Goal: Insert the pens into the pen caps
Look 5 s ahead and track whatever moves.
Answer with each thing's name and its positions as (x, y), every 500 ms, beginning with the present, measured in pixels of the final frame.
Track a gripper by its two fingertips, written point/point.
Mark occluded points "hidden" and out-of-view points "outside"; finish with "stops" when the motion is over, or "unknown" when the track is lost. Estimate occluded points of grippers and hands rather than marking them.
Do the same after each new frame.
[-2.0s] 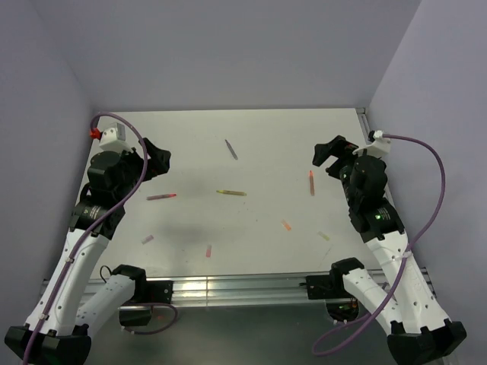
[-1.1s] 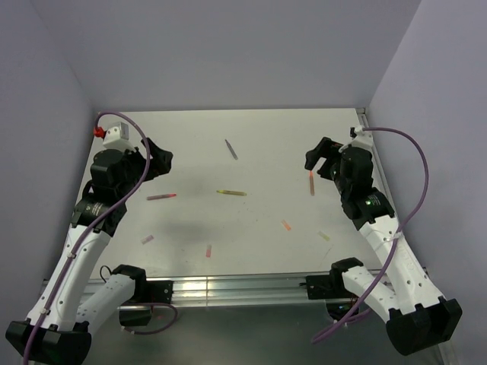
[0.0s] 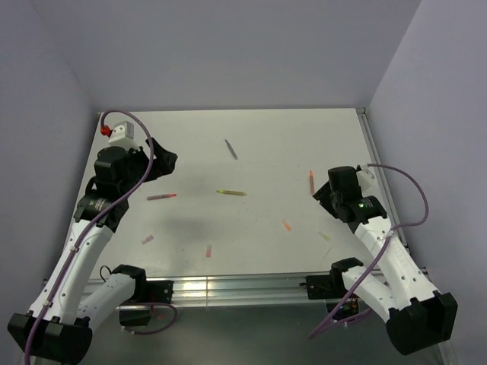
pale yellow translucent pen cap: (323, 236) (323, 236) (323, 236) (323, 236) (323, 236) (323, 226) (293, 177) (245, 160) (249, 161) (276, 151) (284, 152)
robot's left gripper: (151, 161)/(175, 155) (152, 162)/(175, 155) (153, 162)/(175, 155) (153, 162)/(176, 155) (154, 162)/(176, 155) (155, 162)/(178, 155) (175, 161)/(191, 158) (194, 162)/(203, 162) (201, 174)/(211, 169) (219, 188)/(226, 177) (226, 191)/(232, 180)
robot's right gripper: (318, 194)/(328, 204) (326, 210)/(329, 223) (324, 225)/(327, 238) (323, 229)/(325, 241) (323, 233)/(324, 244) (324, 234)/(324, 235) (290, 172)/(291, 173) (232, 167)/(232, 167) (249, 163)/(251, 162) (276, 153)/(277, 153) (280, 155)/(282, 155)

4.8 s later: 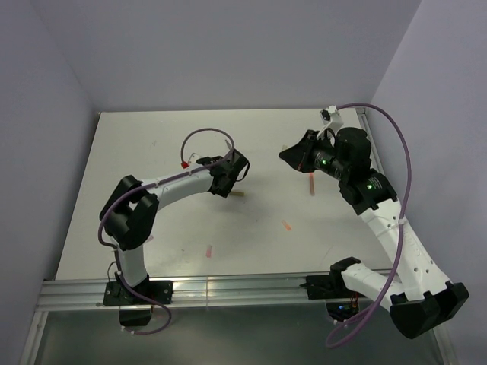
yellow highlighter pen: (231, 192) (231, 192) hidden hidden (229, 188) (224, 196) (236, 177) (239, 186) (238, 194) (233, 188) (229, 184)
pale yellow translucent pen cap: (283, 151) (286, 154) (291, 157) (291, 160) (292, 163) (292, 161) (289, 154) (267, 152) (249, 152) (248, 155) (251, 160)
robot's left gripper: (225, 190)/(231, 179) (229, 198)/(234, 187) (234, 196)/(240, 186) (232, 196)/(235, 190) (230, 192)/(231, 191) (221, 201)/(222, 200) (235, 178)/(236, 178) (239, 197)/(239, 197) (237, 197)/(237, 198) (231, 191)/(231, 192) (230, 188)/(230, 189)
robot's right gripper: (281, 153)/(283, 153) (284, 156)/(285, 156) (288, 159)/(290, 159) (290, 163)/(291, 163) (290, 165)/(291, 165) (289, 163)/(290, 164) (288, 156)/(289, 156) (261, 152)/(262, 152) (244, 155)/(246, 155) (246, 158)/(247, 158) (246, 162)/(247, 162)

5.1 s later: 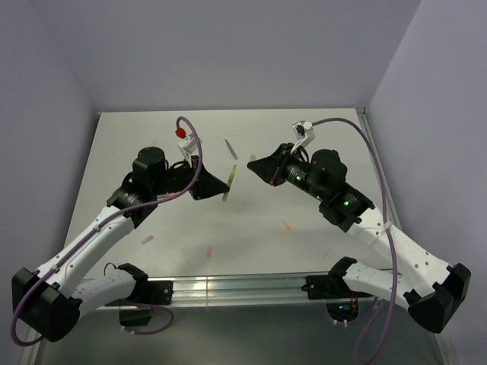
yellow highlighter pen: (229, 183) (203, 165) (200, 164) (200, 163) stops
pale yellow translucent pen cap: (252, 160) (256, 215) (253, 219) (253, 219) hidden hidden hidden hidden hidden (265, 213) (265, 213)
robot's left gripper: (227, 186)/(228, 187) (202, 169)/(203, 169) (199, 167)/(200, 167) (199, 167)/(200, 167) stops
robot's right gripper: (249, 163)/(250, 163) (254, 209)/(256, 208) (254, 221)/(257, 220) (252, 219)/(259, 215) (243, 218)/(249, 219) (245, 229)/(245, 229) (251, 227)/(251, 227) (255, 222)/(255, 222) (265, 220)/(265, 220) (273, 216)/(273, 216) (277, 211)/(277, 211)

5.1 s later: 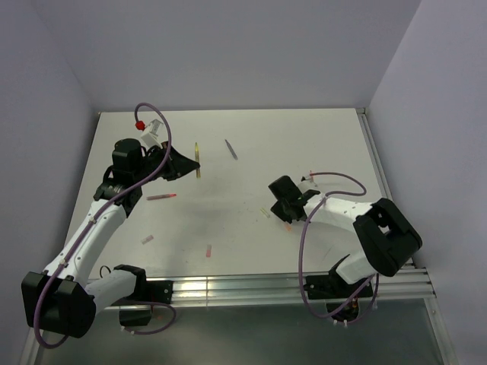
pale yellow translucent pen cap: (265, 213) (265, 213) (265, 213) (265, 213) (265, 213) (265, 213) (264, 211) (260, 206) (260, 206) (260, 206) (263, 193)
robot's right gripper: (278, 212)/(278, 212) (277, 201)/(285, 209) (264, 205)/(268, 215) (265, 204)/(268, 215) (266, 207)/(268, 219) (265, 208)/(267, 219) (265, 208)/(267, 216) (265, 204)/(266, 207) (266, 201)/(270, 208) (260, 203)/(264, 210) (262, 205)/(262, 205)

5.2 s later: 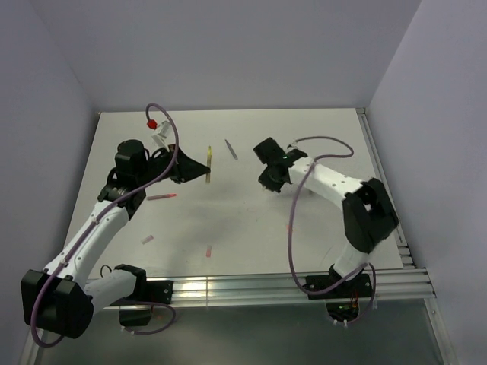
yellow highlighter pen: (208, 164) (234, 175) (246, 173) (246, 171) (245, 170) (242, 170) (236, 171) (230, 172) (228, 171) stops
pale yellow translucent pen cap: (264, 186) (266, 147) (260, 140) (254, 144) (252, 146) (246, 149) (239, 152) (231, 154) stops
robot's left gripper: (208, 169)/(209, 169) (239, 170)/(239, 171) (245, 177)/(245, 177) (244, 175)/(245, 176) (244, 175)/(244, 176) (242, 173)/(243, 174) (235, 174)/(235, 174) (228, 174)/(229, 174) (225, 175)/(226, 175) (224, 171)/(225, 171) (225, 167)/(227, 169)
robot's right gripper: (267, 186)/(267, 186) (266, 139)/(266, 139) (260, 137)/(260, 137) (255, 141)/(256, 141) (251, 145)/(251, 145) (248, 147)/(248, 147) (236, 153)/(236, 153) (229, 155)/(230, 155) stops

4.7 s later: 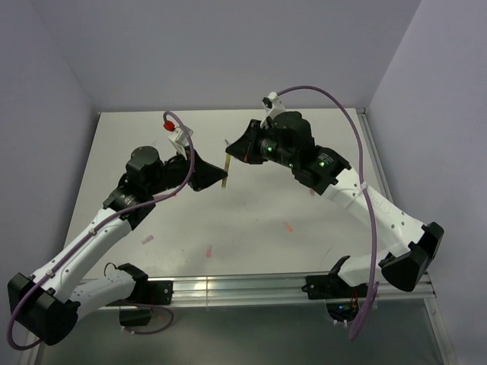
robot's left gripper: (225, 171)/(226, 171) (225, 166)/(228, 167) (227, 167)/(231, 169) (233, 172)/(236, 175) (234, 173)/(235, 174) (227, 182)/(227, 182) (226, 183)/(227, 183) (230, 174)/(230, 174) (233, 174)/(234, 174) stops
robot's right gripper: (228, 150)/(229, 150) (226, 155)/(227, 155) (230, 154)/(231, 155) (235, 148)/(235, 148) (233, 148)/(234, 148) (225, 159)/(226, 159) (225, 159)/(225, 159) (221, 163)/(234, 162) (235, 129)/(250, 130) (222, 136)/(235, 136) (222, 143)/(231, 143)

